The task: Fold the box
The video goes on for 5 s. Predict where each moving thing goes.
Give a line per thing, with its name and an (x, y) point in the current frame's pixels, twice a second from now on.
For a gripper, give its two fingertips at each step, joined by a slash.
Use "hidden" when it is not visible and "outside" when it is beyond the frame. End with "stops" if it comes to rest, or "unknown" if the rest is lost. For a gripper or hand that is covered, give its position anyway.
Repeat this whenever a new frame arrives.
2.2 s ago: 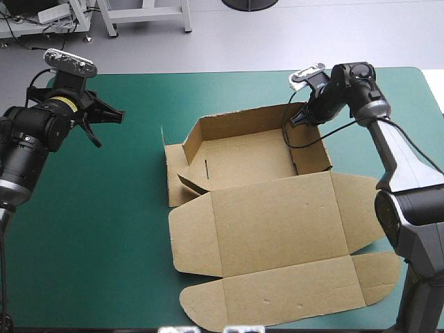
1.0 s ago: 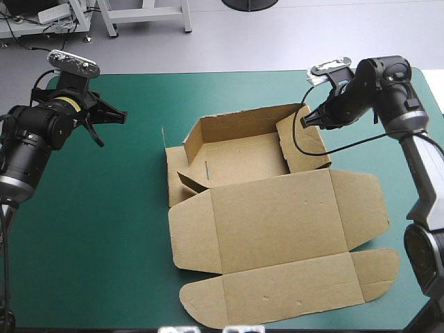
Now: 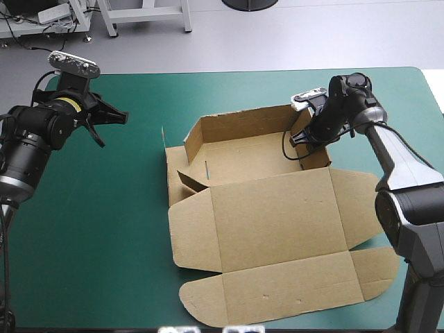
brown cardboard box: (272, 213) (274, 211) (282, 198) (293, 143) (311, 116) (318, 113) (315, 115) (311, 118) (305, 121) (293, 124) (264, 128)
left gripper: (91, 94)/(101, 96) (91, 94)/(101, 96) (90, 92)/(99, 93) (95, 89)/(105, 90) (137, 83)/(146, 93) (177, 79)/(181, 90) (195, 76)/(195, 84) (200, 75)/(200, 83) (201, 75)/(201, 85) (195, 71)/(198, 80) (178, 59)/(185, 65)
right gripper: (302, 142)/(314, 142) (303, 139)/(310, 139) (303, 118)/(309, 117) (331, 71)/(338, 71) (376, 47)/(383, 47) (389, 42)/(397, 42) (373, 44)/(381, 44) (359, 47)/(367, 47) (348, 49)/(356, 49) (335, 50)/(343, 50) (309, 51)/(317, 51)

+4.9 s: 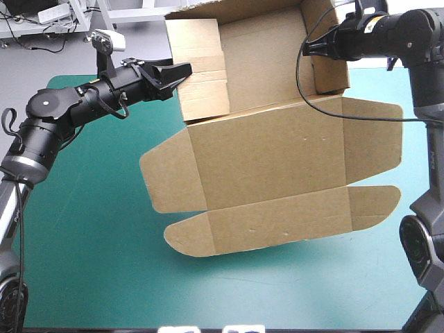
brown cardboard box: (271, 128) (247, 148) (235, 198) (233, 219) (235, 219) (237, 219) (239, 215) (242, 211) stops
left gripper: (185, 61)/(191, 68) (166, 73)/(172, 77) (165, 116)/(171, 119) (168, 138)/(176, 140) (173, 144)/(182, 143) (177, 149)/(189, 146) (181, 141)/(192, 135) (185, 132)/(196, 124) (173, 120)/(187, 117) (157, 106)/(175, 112) (140, 93)/(163, 106)
right gripper: (313, 51)/(321, 51) (298, 71)/(305, 71) (287, 121)/(294, 121) (284, 147)/(291, 147) (282, 149)/(289, 149) (279, 151)/(286, 151) (282, 147)/(290, 148) (285, 142)/(295, 144) (287, 140)/(299, 142) (290, 138)/(303, 141) (292, 137)/(307, 140)

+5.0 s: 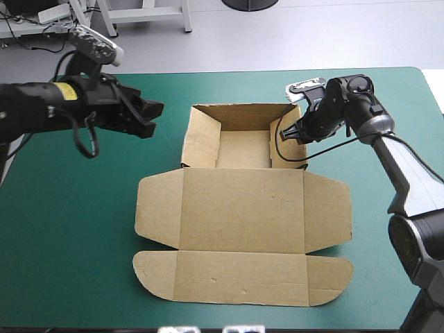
brown cardboard box: (242, 209) (242, 209) (247, 211) (277, 207) (342, 183) (373, 196) (358, 210) stops
left gripper: (141, 93)/(164, 106) (74, 121)/(105, 136) (48, 163)/(79, 180) (47, 164)/(76, 179) (49, 165)/(76, 179) (53, 178)/(78, 189) (60, 202)/(84, 208) (58, 200)/(79, 206) (56, 199)/(75, 203) (50, 198)/(69, 202) (47, 216)/(63, 220)
right gripper: (292, 137)/(307, 140) (287, 139)/(302, 143) (284, 144)/(291, 145) (297, 127)/(304, 126) (383, 107)/(386, 108) (432, 132)/(434, 133) (407, 154)/(414, 155) (407, 149)/(420, 153) (420, 124)/(436, 133) (440, 116)/(443, 127) (432, 173)/(434, 178)

